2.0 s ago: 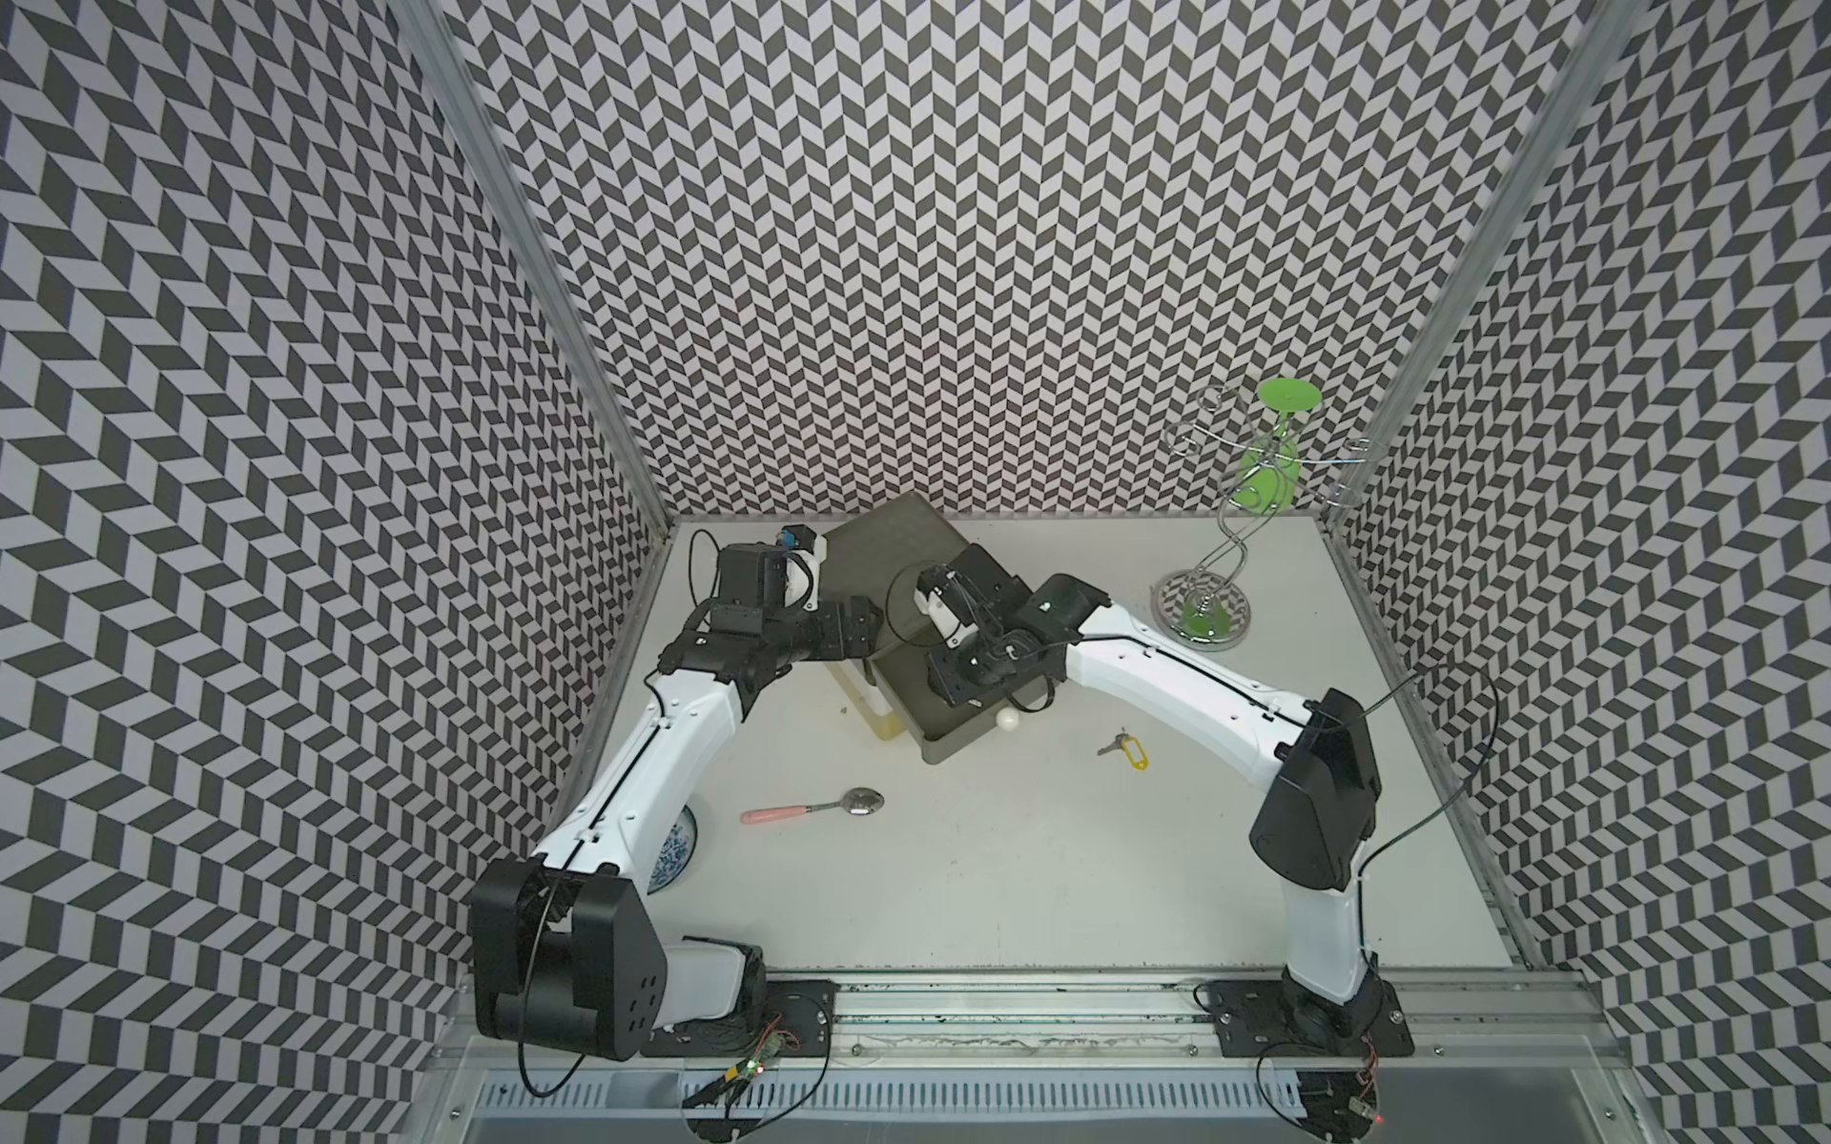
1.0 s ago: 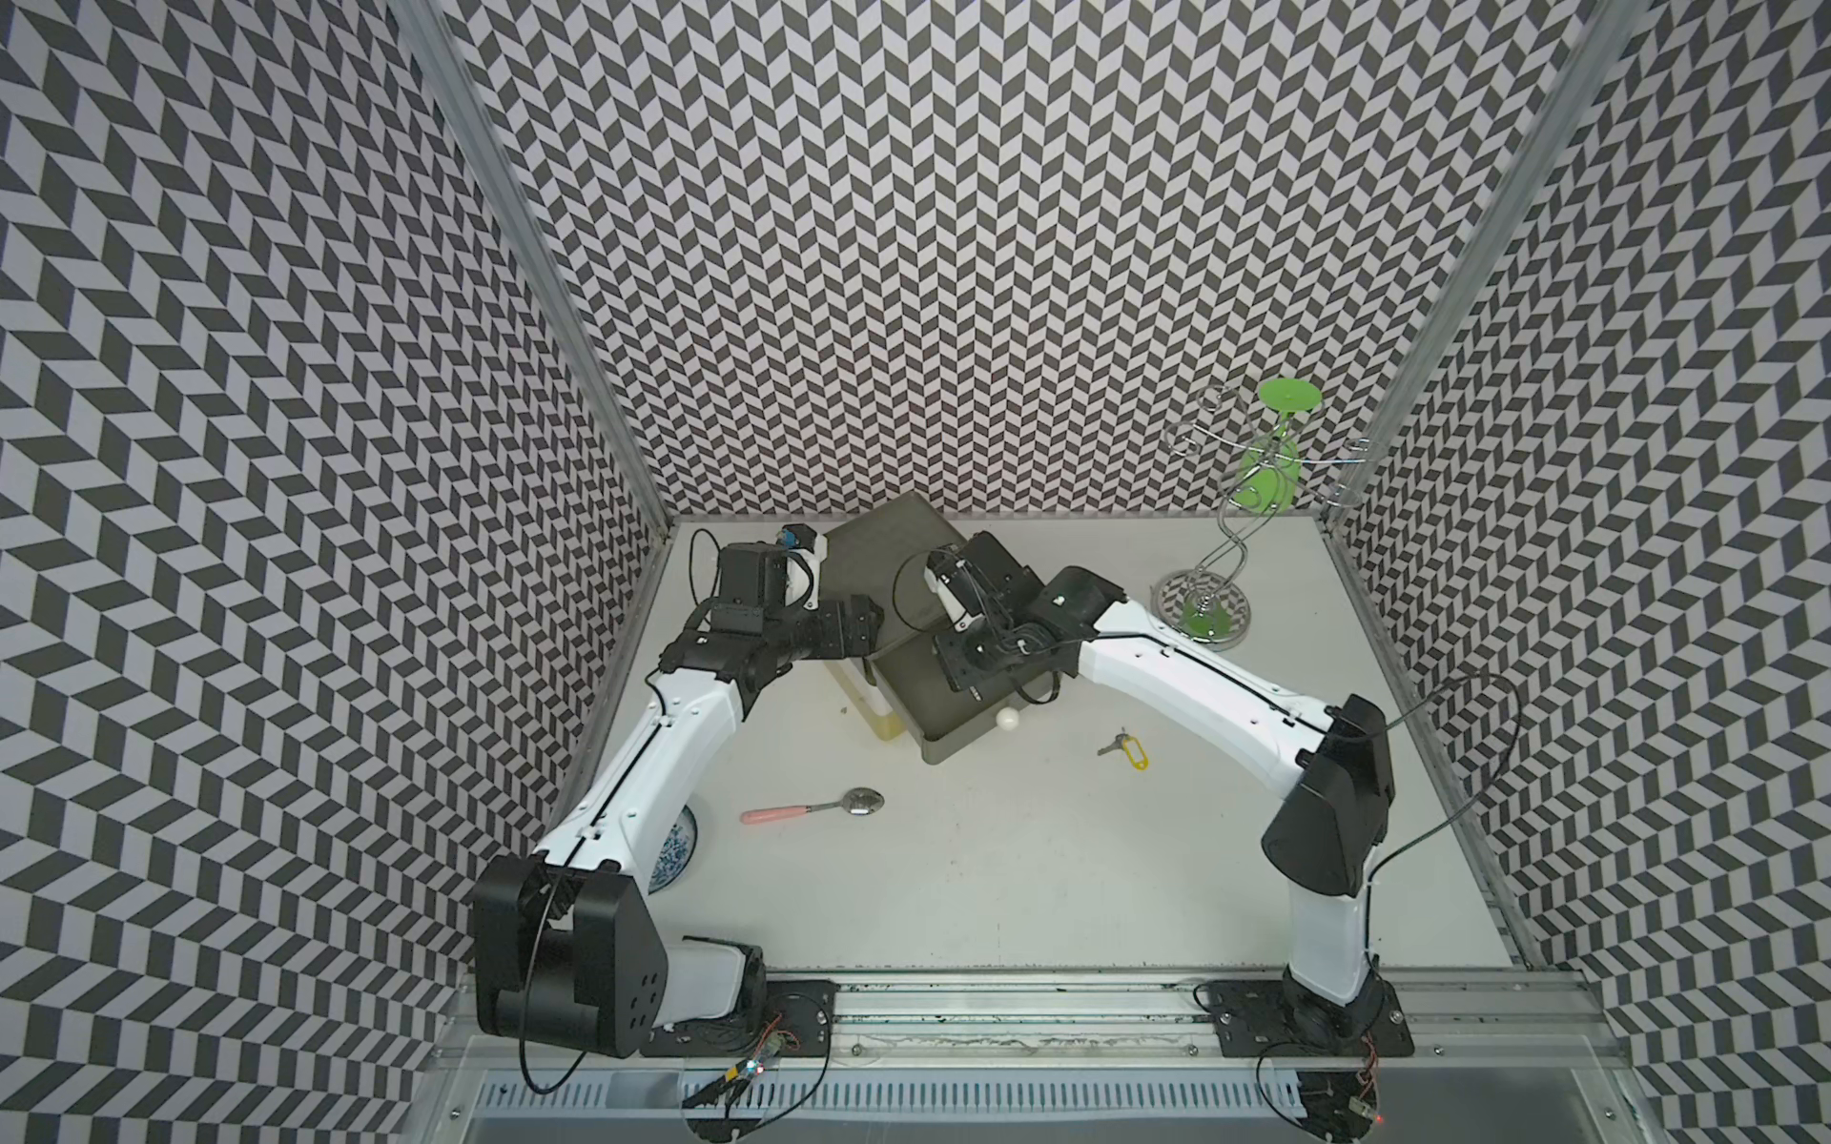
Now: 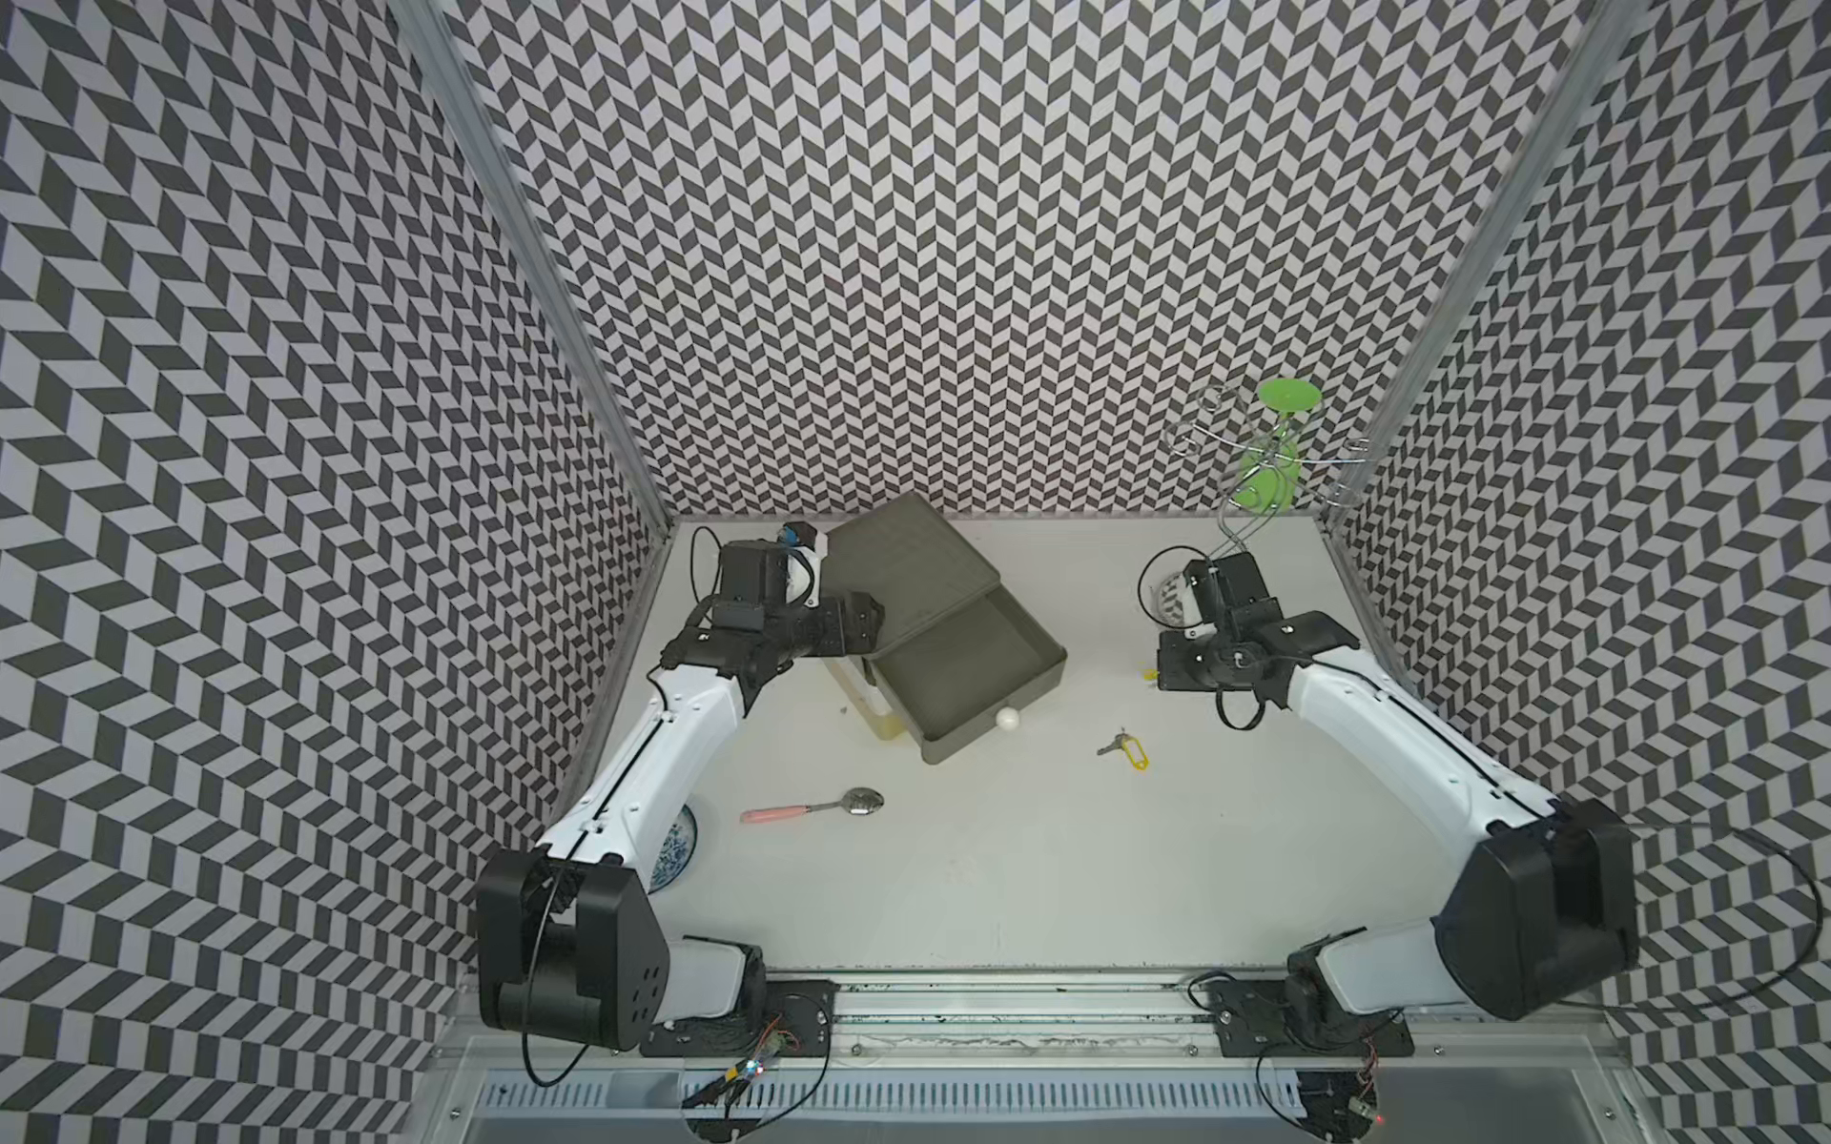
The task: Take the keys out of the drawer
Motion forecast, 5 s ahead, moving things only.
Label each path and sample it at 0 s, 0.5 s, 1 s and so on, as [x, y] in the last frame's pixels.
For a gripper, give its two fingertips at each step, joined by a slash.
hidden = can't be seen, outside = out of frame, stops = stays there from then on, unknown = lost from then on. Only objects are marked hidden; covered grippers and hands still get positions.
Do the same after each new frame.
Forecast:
key with yellow tag: [1153, 675] [1155, 721] [1154, 737] [1156, 744] hidden hidden [1156, 738] [1156, 738] [1156, 738] [1156, 738] hidden
grey drawer with white knob: [964, 672] [964, 672] [964, 672] [964, 672] [964, 672] [963, 670] [953, 655] [933, 626] [920, 610] stops
robot's right gripper: [1171, 664]/[1173, 664] [1160, 709]/[1163, 709] [1158, 725]/[1161, 725] [1141, 711]/[1169, 714] [1068, 736]/[1090, 744] [1028, 706]/[1047, 718] [1007, 681]/[1022, 696] [977, 652]/[991, 669] [958, 642]/[972, 660] [954, 638]/[967, 657] [962, 671]/[972, 693]

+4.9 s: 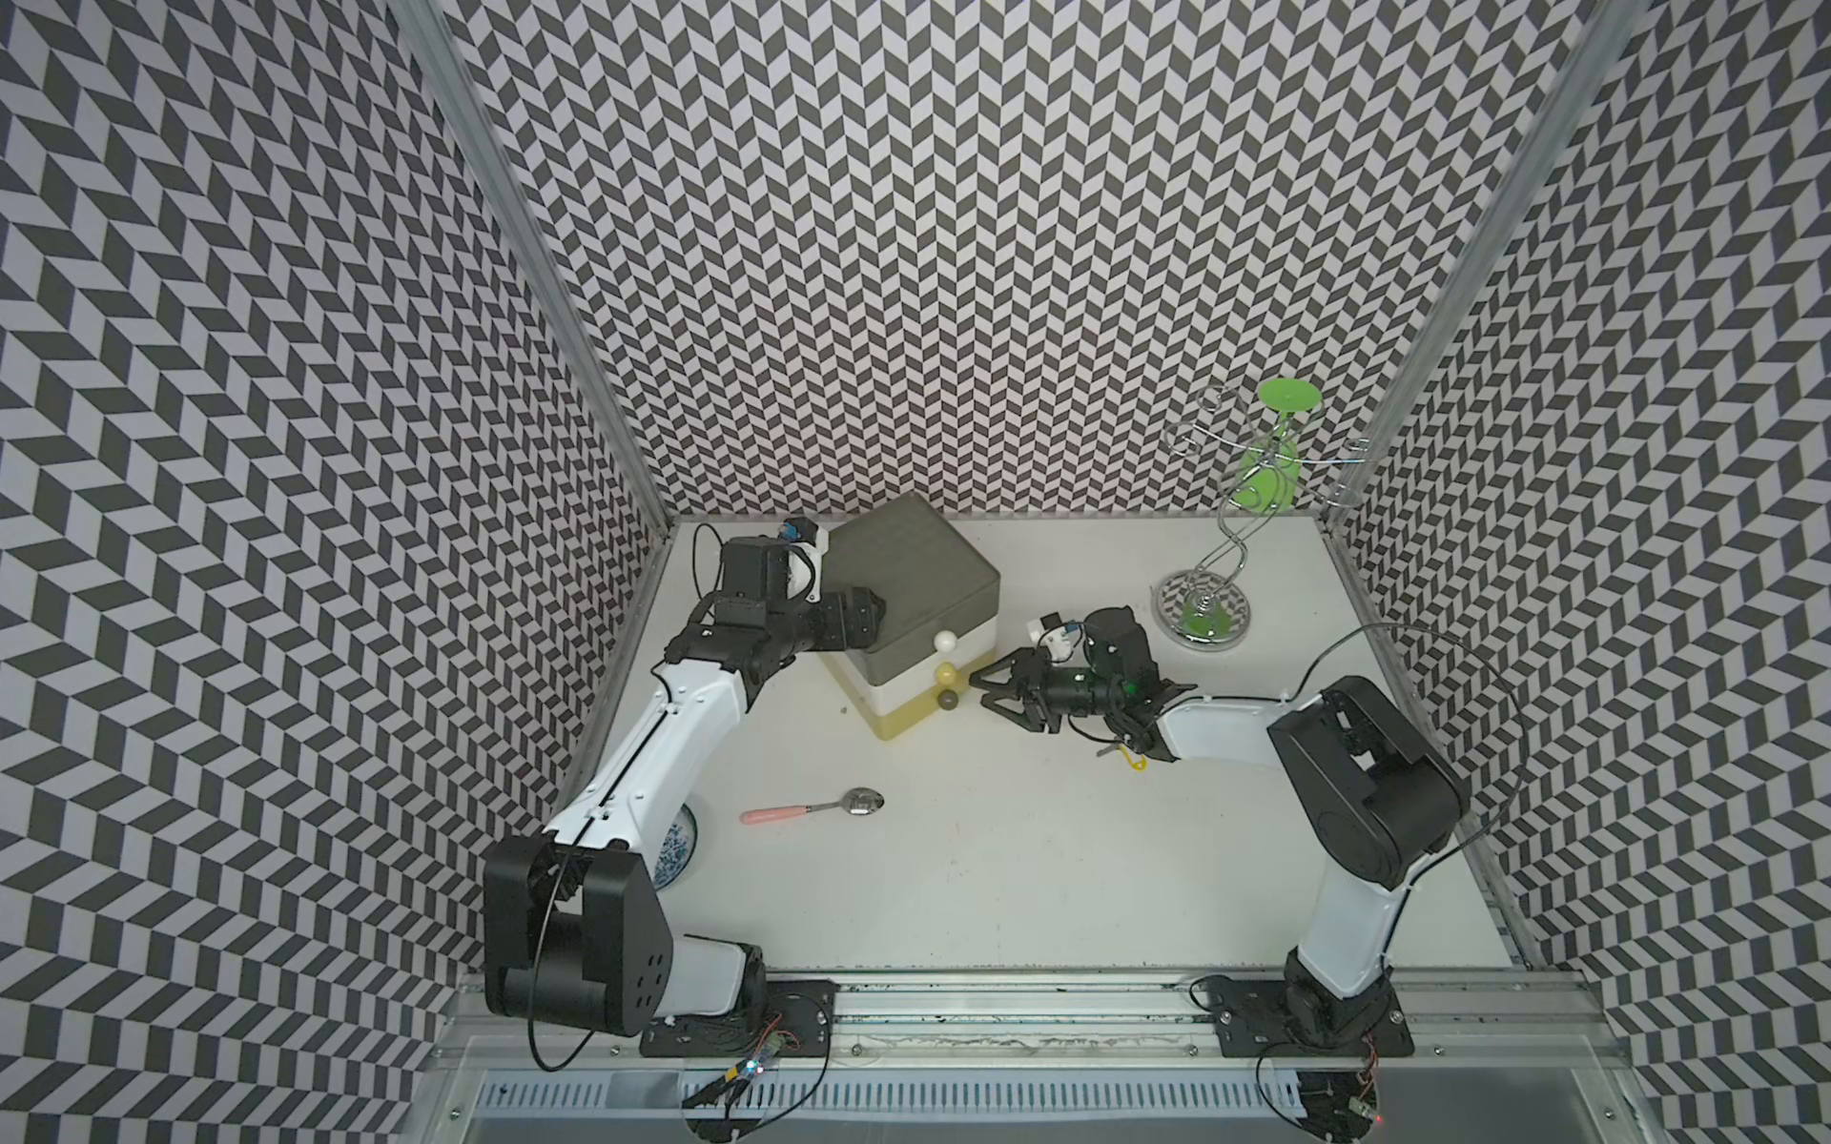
white drawer with yellow knob: [918, 649] [918, 649] [918, 649] [918, 649] [933, 666] [947, 680] stops
robot's right gripper: [969, 679]/[980, 701] [946, 666]/[954, 687] [940, 671]/[949, 690] [939, 665]/[944, 677] [961, 696]/[966, 706] [986, 732]/[992, 741] [991, 739]/[998, 747] [991, 741]/[1005, 754] [1001, 734]/[1020, 745] [981, 653]/[1007, 656] [963, 684]/[992, 683]

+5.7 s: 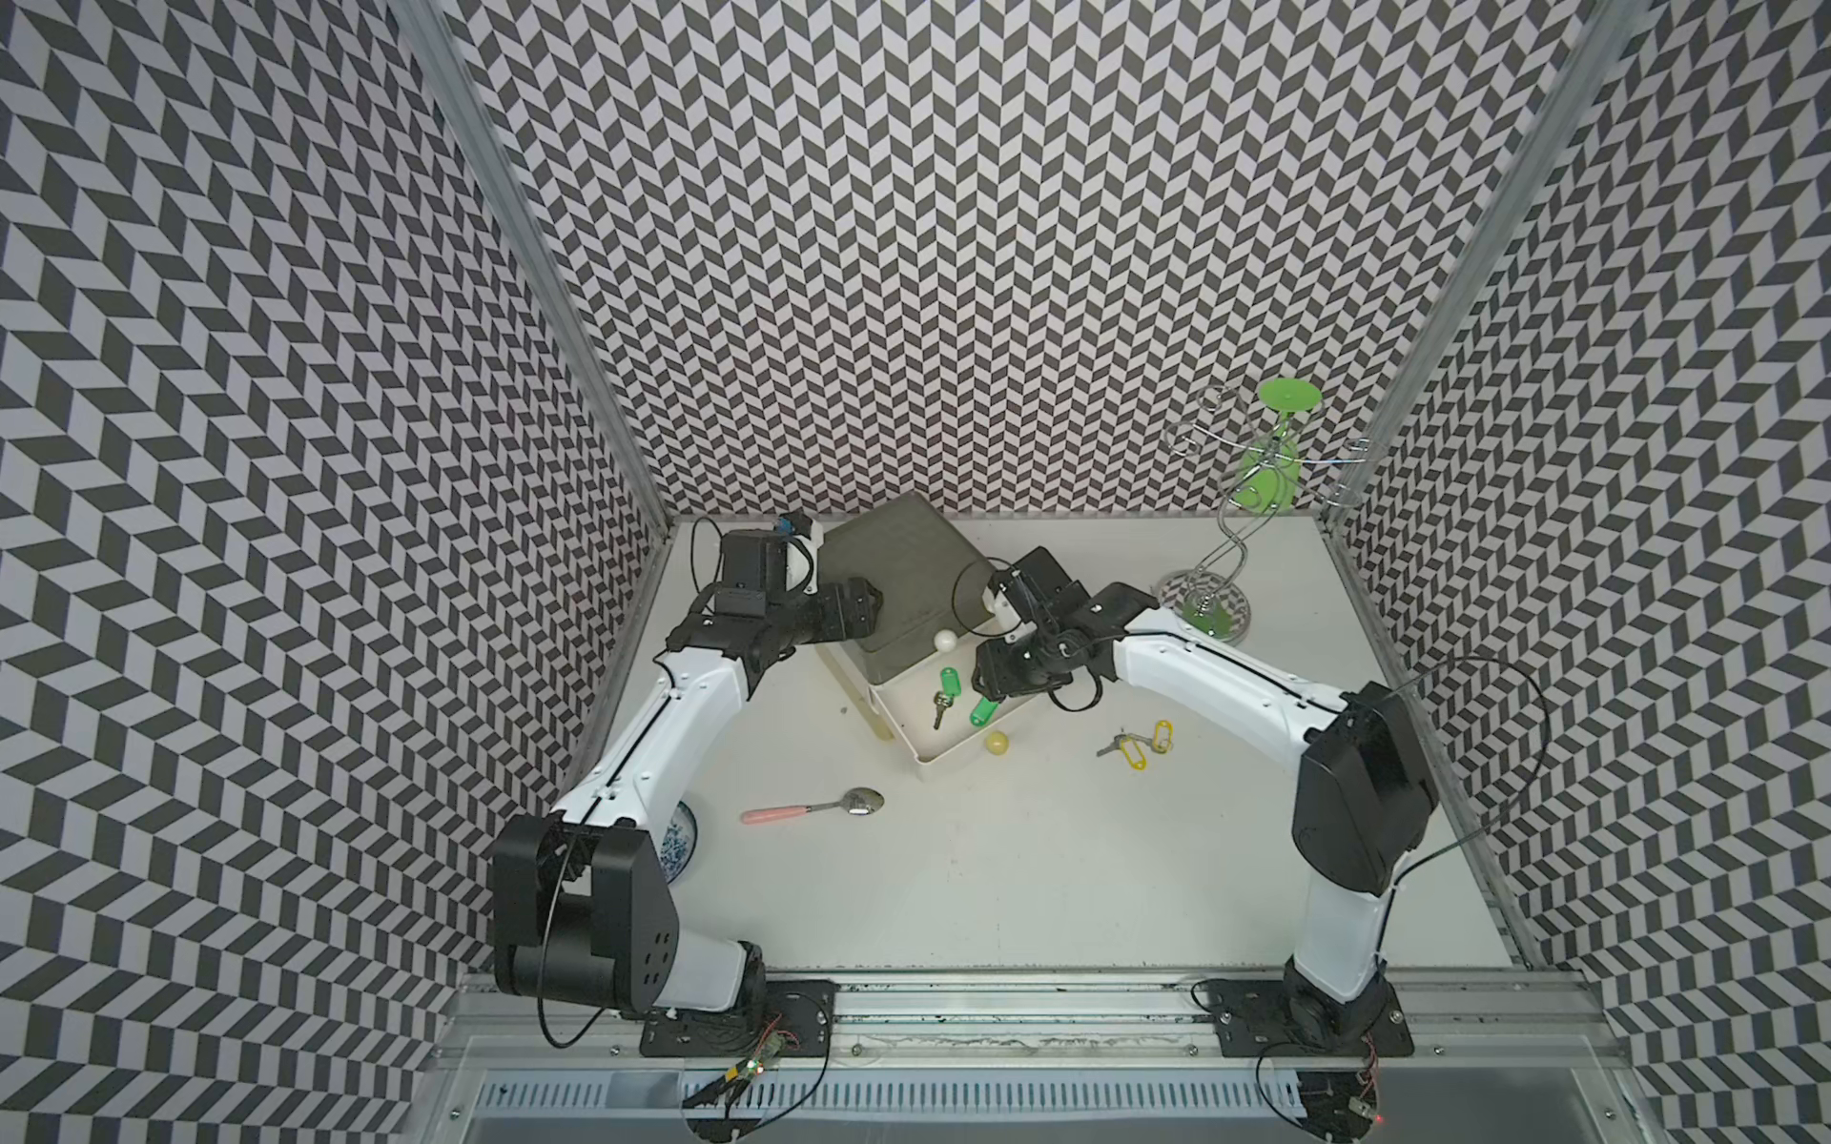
robot's right gripper: [973, 684]/[1006, 679] [1016, 742]/[1041, 754] [996, 742]/[1011, 758] [992, 741]/[1005, 754] [1008, 734]/[1016, 747] [994, 737]/[1000, 752] [991, 746]/[996, 761] [985, 736]/[988, 747] [991, 742]/[994, 752] [1000, 747]/[1005, 756] [1007, 748]/[1012, 756]

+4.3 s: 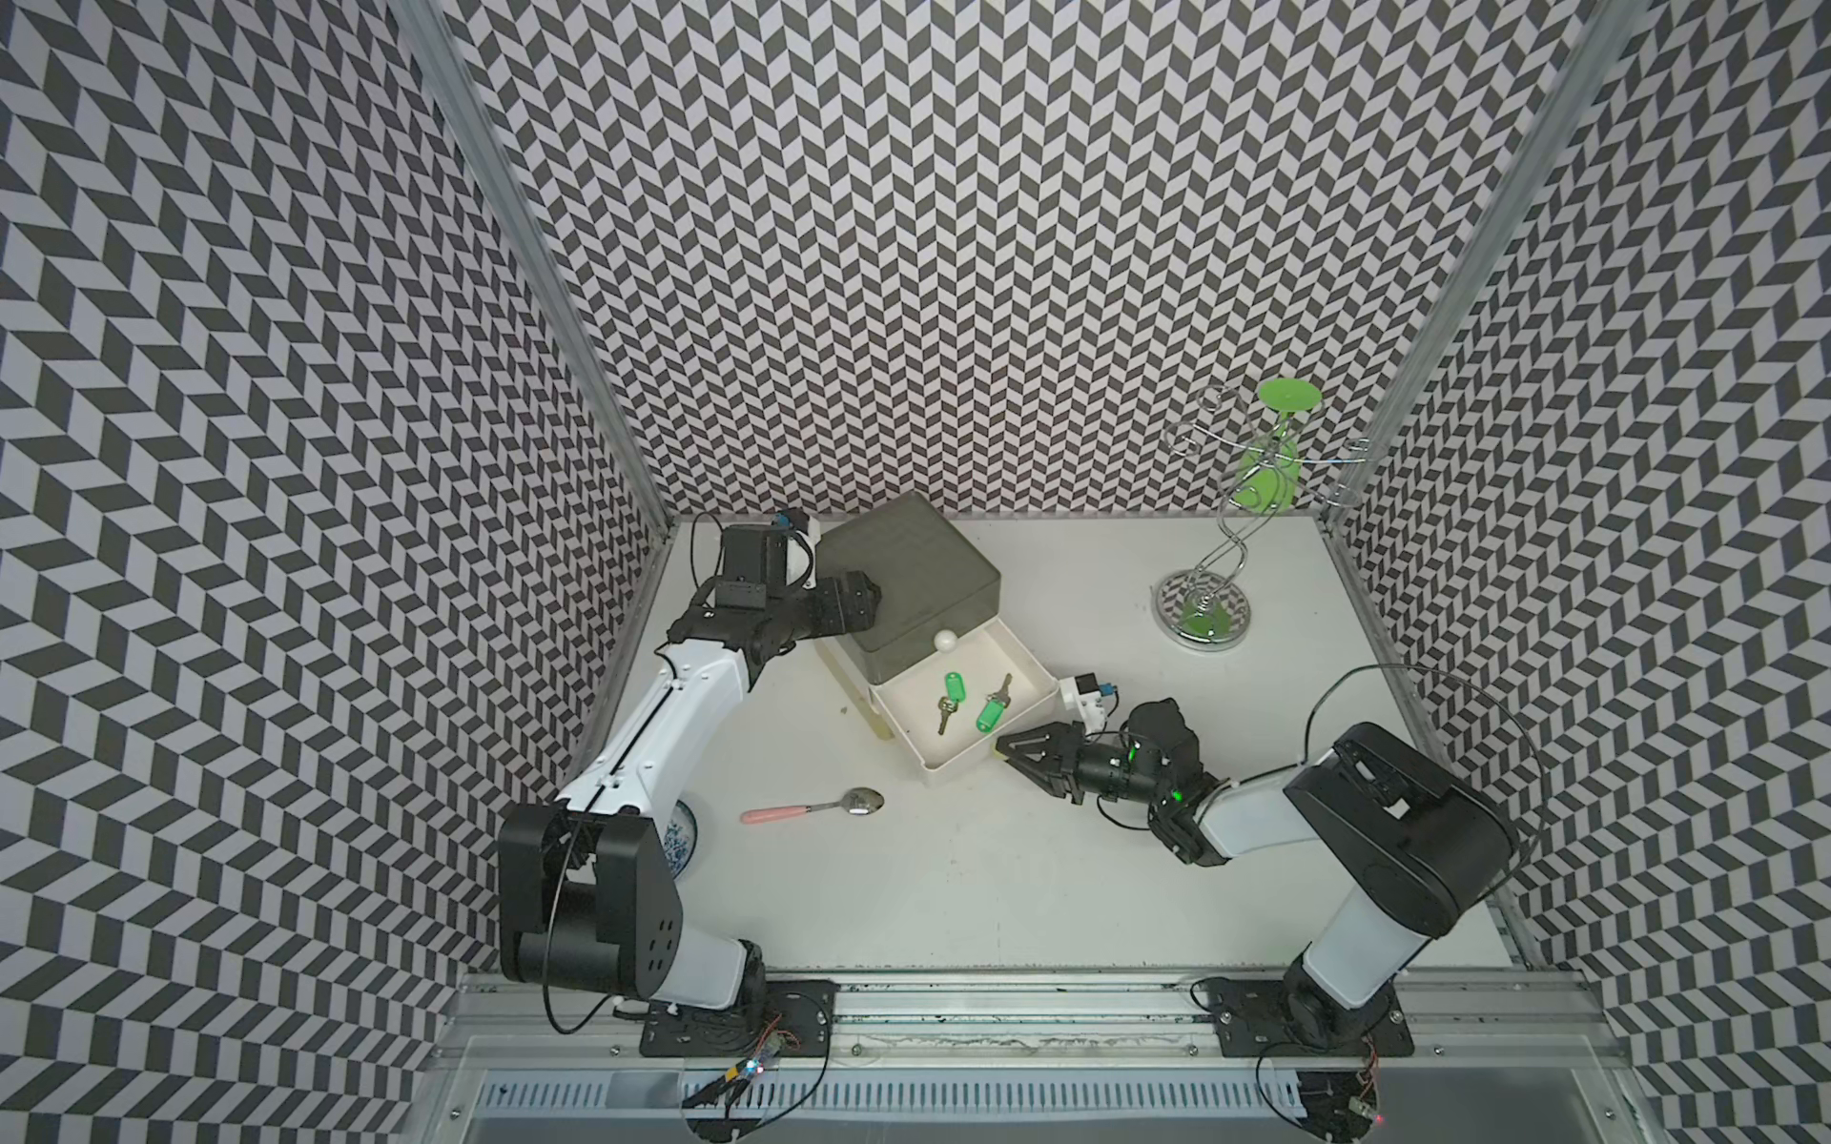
robot's right gripper: [998, 746]/[1002, 755] [1006, 748]/[1011, 756] [1008, 751]/[1017, 763] [1020, 687]/[1045, 697] [994, 651]/[1030, 650] [979, 674]/[1016, 665] [984, 701]/[1021, 688] [984, 701]/[1017, 689] [987, 698]/[1012, 688] [996, 697]/[1007, 693] [1002, 689]/[1004, 688]

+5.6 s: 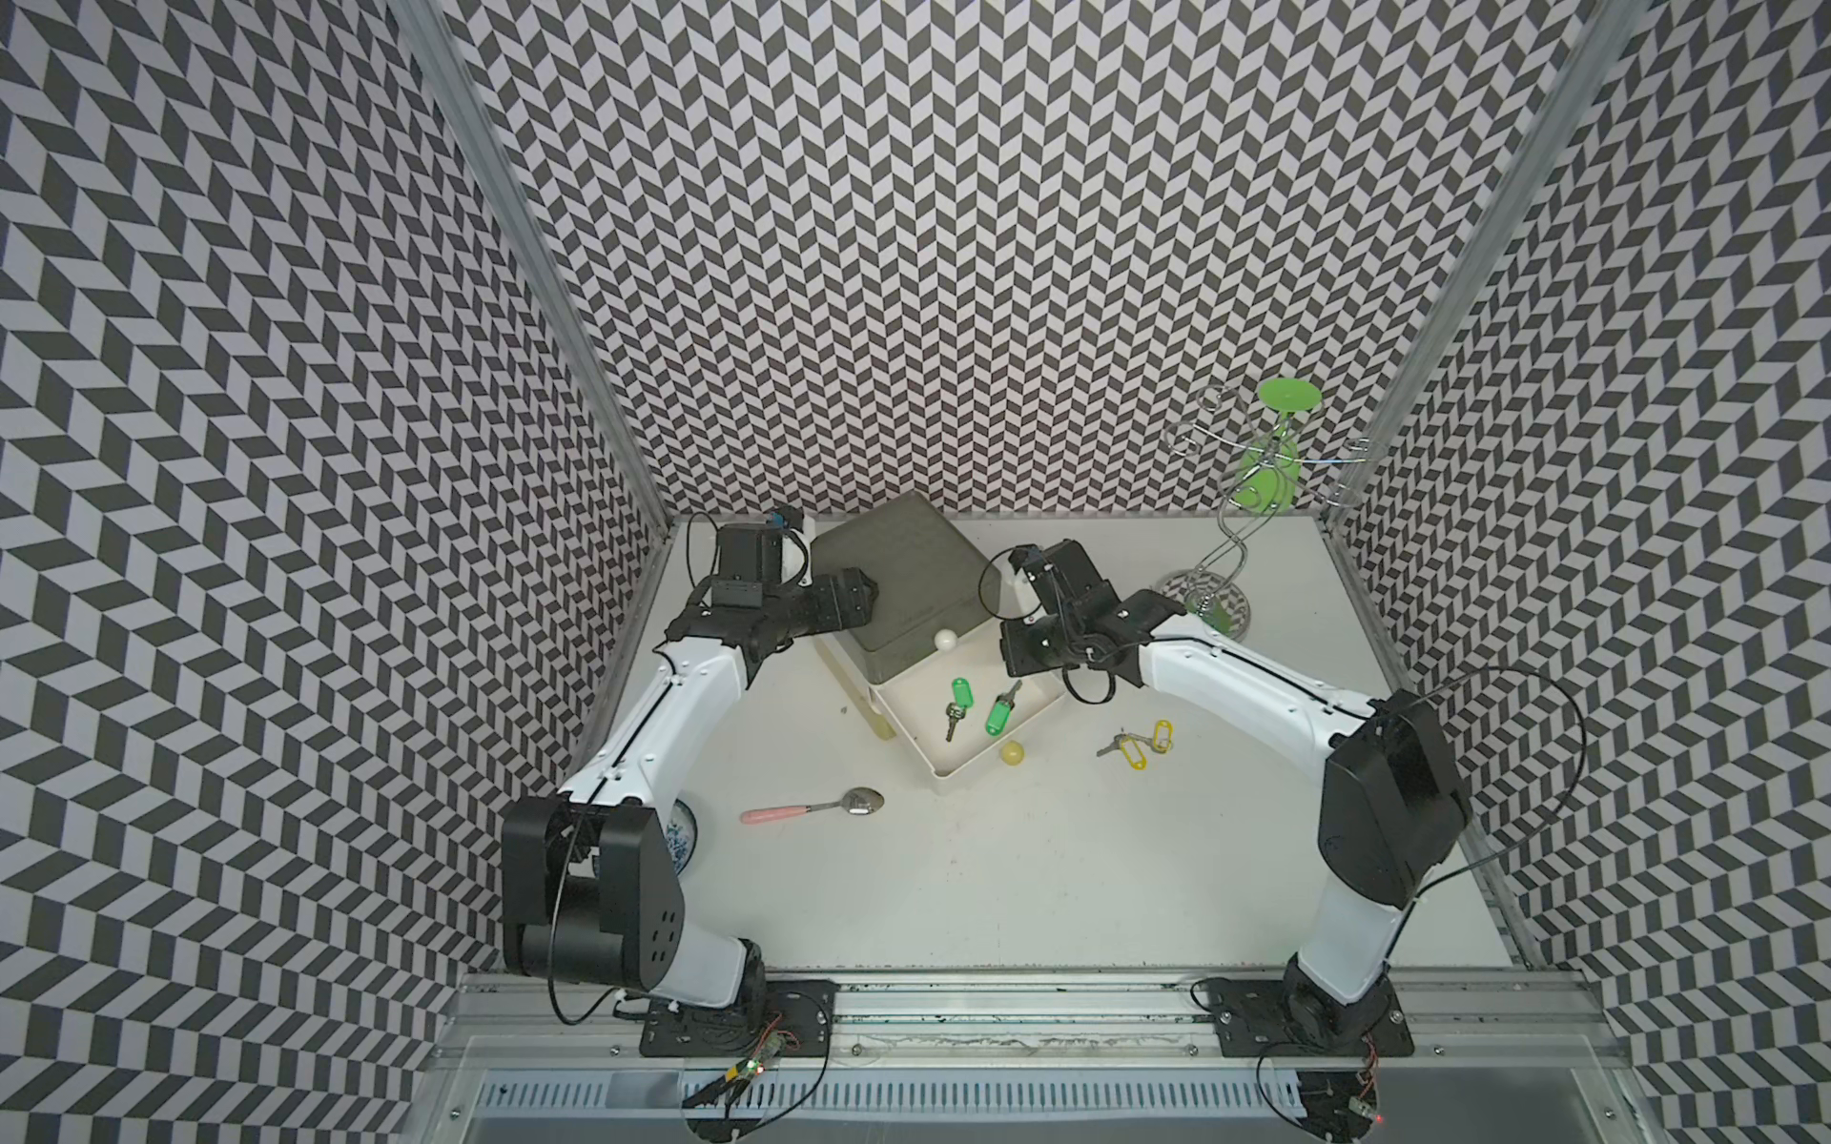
robot's right gripper: [1001, 648]/[1009, 646] [990, 646]/[1024, 658] [994, 663]/[1027, 683] [986, 668]/[1017, 689] [997, 670]/[1027, 688] [1009, 680]/[1019, 686] [996, 658]/[1008, 665] [1006, 665]/[1029, 678] [993, 667]/[1017, 681] [992, 685]/[1010, 694] [999, 688]/[1001, 689]

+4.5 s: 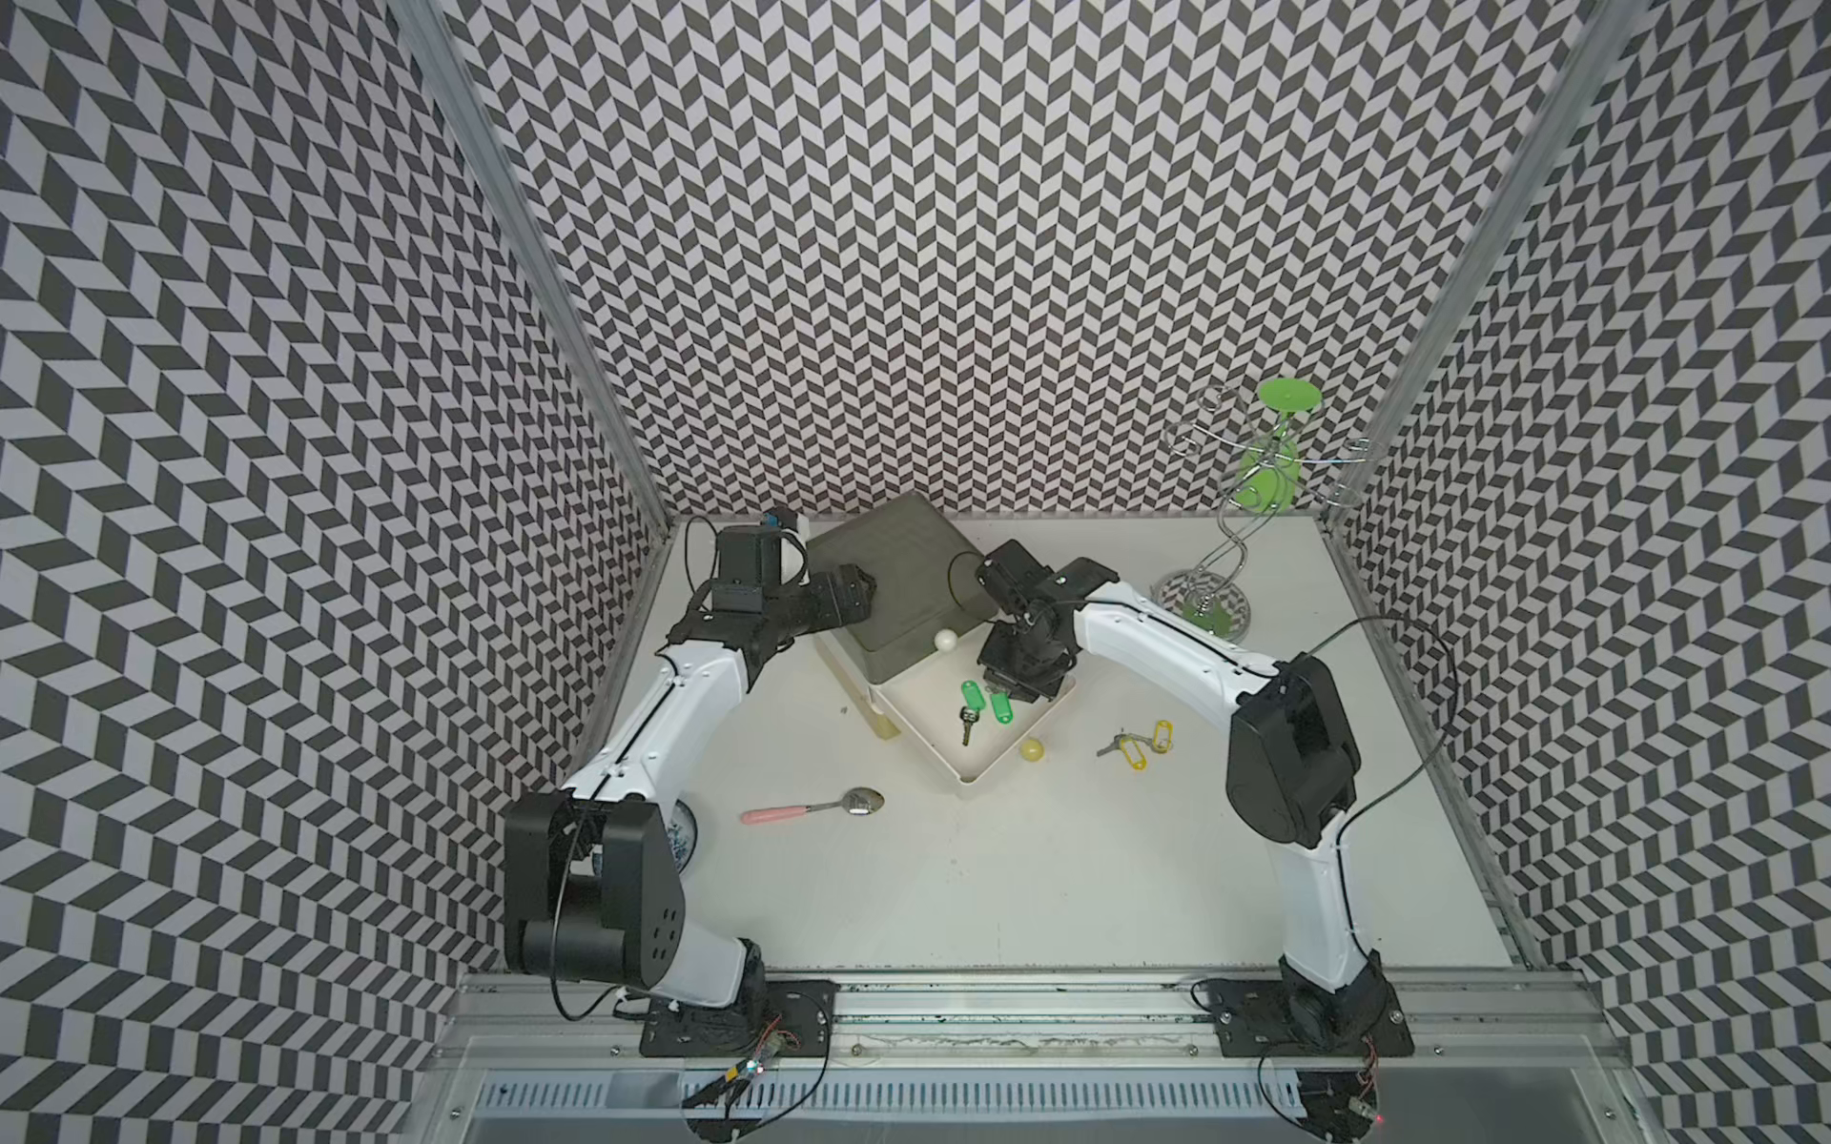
key with green tag: [1001, 695] [993, 698] [990, 700] [989, 706] [987, 704] [987, 705] [988, 704] [993, 696] [1024, 698] [1102, 747] [1094, 806]
robot's right gripper: [992, 685]/[1010, 694] [999, 688]/[1001, 689] [994, 688]/[1006, 695] [997, 691]/[1011, 702] [988, 681]/[1002, 694] [986, 691]/[999, 705] [989, 689]/[1001, 702] [1006, 690]/[1008, 691] [1009, 650]/[1011, 651] [998, 650]/[1025, 672] [1005, 683]/[1025, 661]

